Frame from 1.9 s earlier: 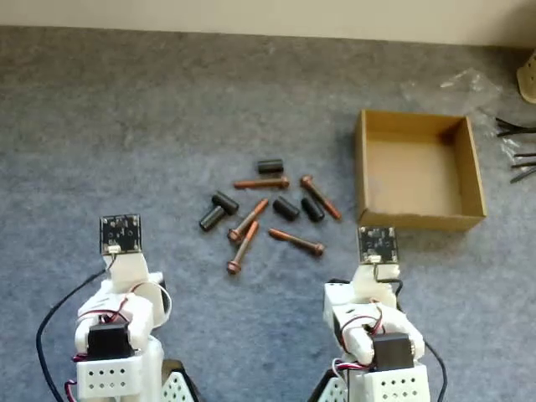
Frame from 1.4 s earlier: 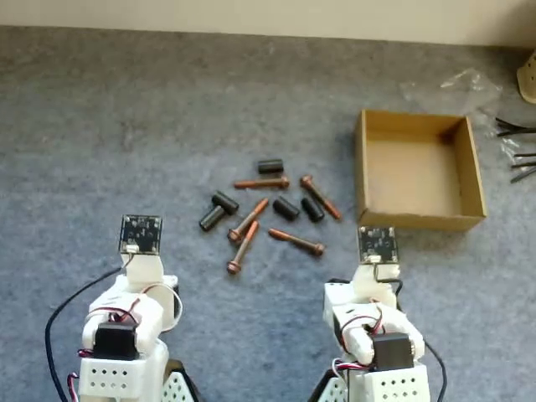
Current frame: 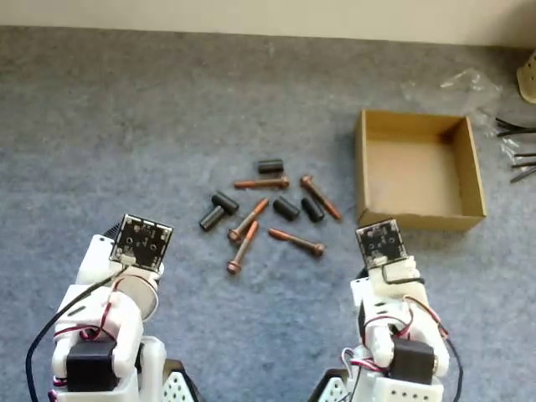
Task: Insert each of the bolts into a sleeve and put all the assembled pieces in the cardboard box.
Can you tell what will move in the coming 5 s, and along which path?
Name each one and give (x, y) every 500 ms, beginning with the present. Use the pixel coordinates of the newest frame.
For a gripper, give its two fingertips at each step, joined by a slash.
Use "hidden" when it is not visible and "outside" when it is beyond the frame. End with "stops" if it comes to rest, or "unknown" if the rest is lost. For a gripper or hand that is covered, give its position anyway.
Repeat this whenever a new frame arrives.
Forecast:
left gripper: (130, 224)/(137, 225) (125, 216)/(132, 218) (147, 229)/(153, 231) (149, 235)/(156, 237) (150, 241)/(156, 242) (152, 247)/(158, 249) stops
right gripper: (369, 262)/(376, 260) (374, 261)/(380, 259) (388, 236)/(395, 235) (366, 214)/(373, 212) (340, 210)/(353, 206) (315, 210)/(335, 203) (301, 212)/(325, 202) (296, 211)/(323, 201) (297, 213)/(323, 202) (301, 215)/(323, 205) (305, 214)/(322, 205)

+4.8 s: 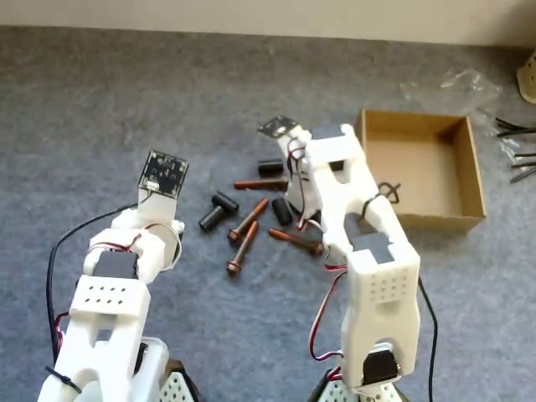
black sleeve: (315, 210) (315, 210) (314, 210) (314, 210) (314, 206) (312, 198) hidden hidden (327, 218) (345, 228) (356, 235)
left gripper: (152, 250)/(159, 251) (152, 250)/(159, 251) (152, 250)/(159, 251) (152, 250)/(159, 251) (152, 250)/(159, 251) (154, 249)/(160, 251) (159, 249)/(166, 251) (164, 248)/(171, 250) (175, 223)/(181, 226) (186, 204)/(192, 208) (219, 187)/(224, 195)
right gripper: (305, 214)/(322, 205) (306, 214)/(322, 205) (306, 214)/(322, 205) (306, 214)/(322, 205) (305, 210)/(321, 201) (305, 200)/(322, 192) (316, 193)/(333, 185) (326, 185)/(343, 178) (320, 215)/(338, 208) (336, 231)/(354, 226) (347, 238)/(365, 233)

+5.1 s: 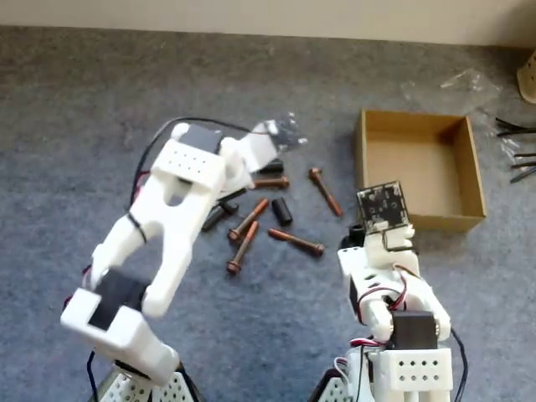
black sleeve: (358, 236) (355, 240) (355, 240) (354, 240) (353, 240) (353, 240) (353, 240) (353, 240) (352, 242) (348, 241) (338, 237)
copper bolt: (262, 183) (262, 183) hidden hidden hidden hidden hidden (257, 182) (258, 176) (262, 167) (271, 154)
left gripper: (226, 184)/(231, 193) (254, 176)/(258, 196) (266, 174)/(267, 199) (267, 176)/(268, 195) (268, 178)/(269, 190) (267, 178)/(270, 188) (265, 178)/(271, 186) (256, 173)/(265, 178) (255, 167)/(265, 171) (260, 157)/(270, 161) (270, 142)/(280, 146)
right gripper: (348, 239)/(367, 234) (346, 243)/(364, 238) (346, 243)/(364, 238) (345, 243)/(363, 238) (344, 243)/(362, 238) (343, 243)/(362, 238) (343, 243)/(362, 238) (343, 243)/(362, 238) (343, 244)/(361, 239) (338, 244)/(357, 238) (328, 240)/(347, 234)

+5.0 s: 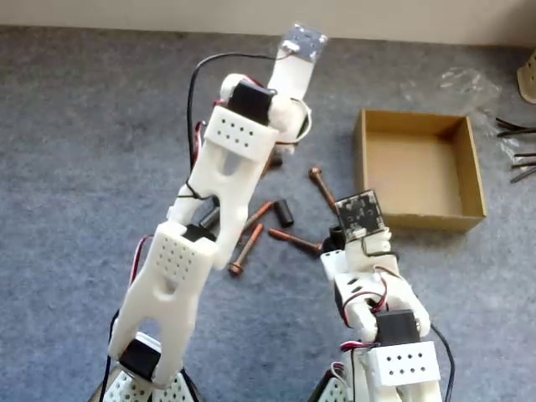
black sleeve: (338, 237) (338, 229) (327, 220) (300, 215) (281, 198) (281, 192) (276, 194) (268, 197) (267, 199) (255, 202) hidden
copper bolt: (271, 154) (263, 134) (242, 149) (235, 143) (208, 137) (209, 130) (216, 132) (226, 145) (241, 159) (257, 168) (249, 164)
left gripper: (270, 142)/(280, 146) (262, 120)/(273, 125) (243, 133)/(254, 139) (235, 132)/(246, 140) (204, 129)/(217, 134) (203, 126)/(218, 130) (209, 130)/(226, 132) (219, 144)/(237, 145) (234, 157)/(252, 161) (249, 166)/(268, 171) (240, 162)/(260, 166)
right gripper: (328, 240)/(347, 234) (328, 231)/(348, 225) (316, 220)/(336, 215) (289, 215)/(309, 208) (269, 198)/(290, 188) (270, 192)/(291, 184) (264, 192)/(285, 185) (256, 197)/(277, 189) (255, 199)/(277, 189) (245, 205)/(265, 197) (243, 203)/(263, 196)

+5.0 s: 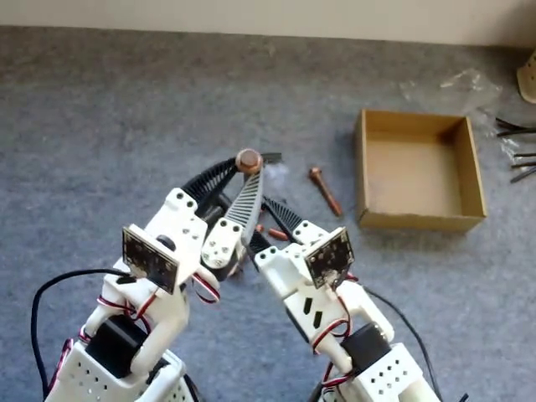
black sleeve: hidden hidden hidden hidden hidden (255, 206) (260, 206) (289, 201) (324, 192) (389, 169) hidden
copper bolt: (249, 164) (248, 167) (249, 173) (246, 179) (248, 183) (254, 191) (262, 197) (289, 192) (325, 183) (389, 160) hidden
left gripper: (240, 162)/(260, 166) (239, 164)/(258, 168) (240, 170)/(260, 174) (237, 177)/(257, 180) (239, 179)/(260, 183) (238, 178)/(270, 189) (228, 175)/(269, 191) (201, 168)/(222, 176) (180, 165)/(185, 167) (181, 180)/(186, 181) (182, 183)/(187, 183)
right gripper: (243, 203)/(263, 196) (243, 204)/(262, 196) (243, 205)/(262, 197) (241, 207)/(260, 199) (242, 208)/(261, 200) (245, 208)/(265, 199) (251, 207)/(271, 199) (279, 201)/(299, 194) (313, 191)/(335, 185) (375, 168)/(399, 165) (388, 160)/(409, 159)

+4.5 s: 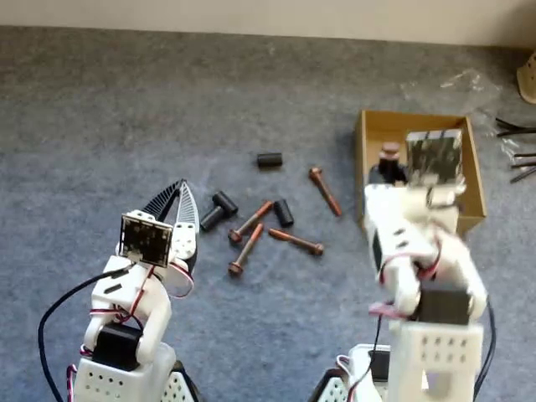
black sleeve: (389, 169) hidden hidden hidden hidden hidden (370, 168) (368, 169) (368, 169) hidden hidden
copper bolt: (389, 160) hidden hidden (385, 173) (380, 183) (376, 182) (372, 180) (369, 181) (369, 181) hidden hidden
left gripper: (181, 180)/(186, 181) (182, 183)/(187, 183) (183, 186)/(188, 186) (183, 186)/(188, 186) (185, 188)/(190, 189) (185, 188)/(190, 189) (185, 188)/(190, 189) (185, 188)/(190, 189) (185, 188)/(190, 189) (179, 188)/(184, 189) (150, 187)/(155, 186)
right gripper: (375, 168)/(399, 165) (388, 160)/(409, 159) (400, 152)/(419, 152) (379, 157)/(396, 157) (371, 166)/(393, 166) (383, 147)/(404, 147) (395, 128)/(415, 128) (360, 125)/(374, 123) (350, 140)/(359, 137) (340, 182)/(348, 178) (319, 203)/(327, 199)

